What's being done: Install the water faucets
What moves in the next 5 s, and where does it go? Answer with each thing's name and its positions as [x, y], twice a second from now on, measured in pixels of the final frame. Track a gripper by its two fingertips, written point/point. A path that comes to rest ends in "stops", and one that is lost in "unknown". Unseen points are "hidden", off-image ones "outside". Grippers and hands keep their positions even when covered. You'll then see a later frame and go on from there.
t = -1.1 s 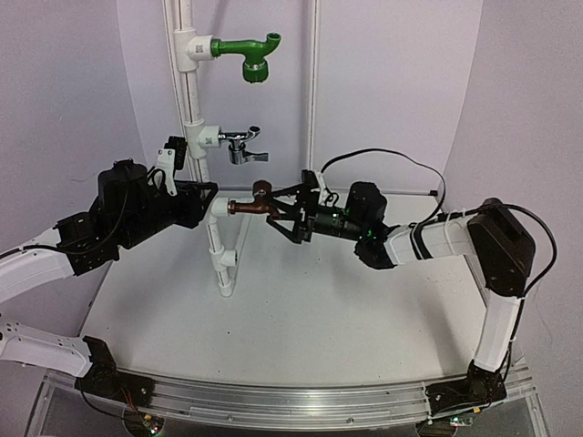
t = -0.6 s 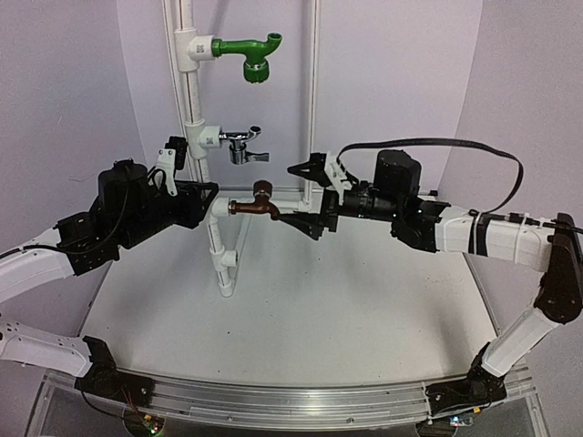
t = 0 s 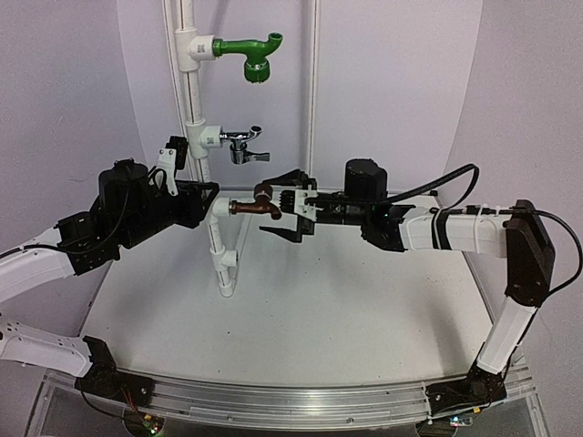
brown faucet: [258, 204] [257, 209] [257, 215] [260, 216] [260, 216] [260, 216] [253, 211] [247, 207] [254, 205] stops
robot's left gripper: [205, 188]/[216, 189] [205, 188]/[217, 189] [204, 187]/[216, 189] [206, 188]/[218, 190] [207, 188]/[218, 190] [207, 188]/[219, 190] [206, 187]/[217, 189] [201, 187]/[212, 188] [204, 187]/[215, 189] [204, 188]/[215, 189] [191, 197]/[221, 198]
robot's right gripper: [256, 226]/[258, 183] [250, 205]/[251, 199] [246, 193]/[247, 199] [268, 166]/[280, 170] [278, 226]/[282, 178] [258, 234]/[252, 199] [250, 240]/[252, 202] [233, 221]/[246, 211] [241, 209]/[251, 220] [275, 210]/[293, 199] [326, 198]/[357, 181]

